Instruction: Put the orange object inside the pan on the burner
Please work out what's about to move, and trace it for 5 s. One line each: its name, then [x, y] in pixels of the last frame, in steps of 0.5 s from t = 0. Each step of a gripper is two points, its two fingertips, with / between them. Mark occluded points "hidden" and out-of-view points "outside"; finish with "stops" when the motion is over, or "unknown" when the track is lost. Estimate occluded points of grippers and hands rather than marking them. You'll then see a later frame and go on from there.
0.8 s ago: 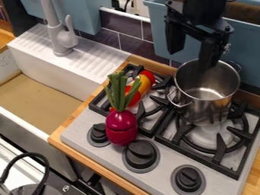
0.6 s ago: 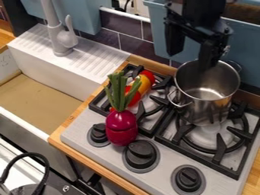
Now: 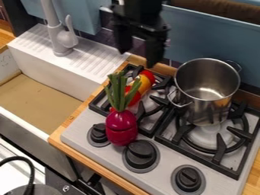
orange and red toy bottle: [134, 90] [134, 90] [134, 90] [134, 90] [134, 90] [134, 90] [134, 90] [137, 87] [145, 74] [160, 64] [180, 61]
black robot gripper: [122, 53]/[149, 67] [104, 71]/[134, 79] [94, 84]/[125, 90] [97, 89]/[127, 96] [105, 94]/[132, 104] [113, 105]/[139, 117] [112, 107]/[138, 120] [116, 102]/[131, 110] [124, 88]/[137, 92] [134, 78]/[148, 81] [152, 75]/[169, 78]

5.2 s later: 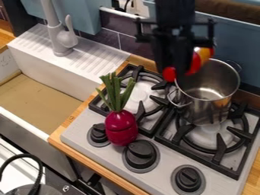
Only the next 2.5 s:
orange and red toy bottle: [190, 62] [195, 74] [200, 86] [200, 92] [204, 95] [201, 95]
black robot gripper: [162, 76]/[181, 79] [172, 82]/[192, 83] [182, 87]/[204, 88] [183, 86]/[217, 87] [182, 73]/[223, 82] [186, 66]/[222, 74]

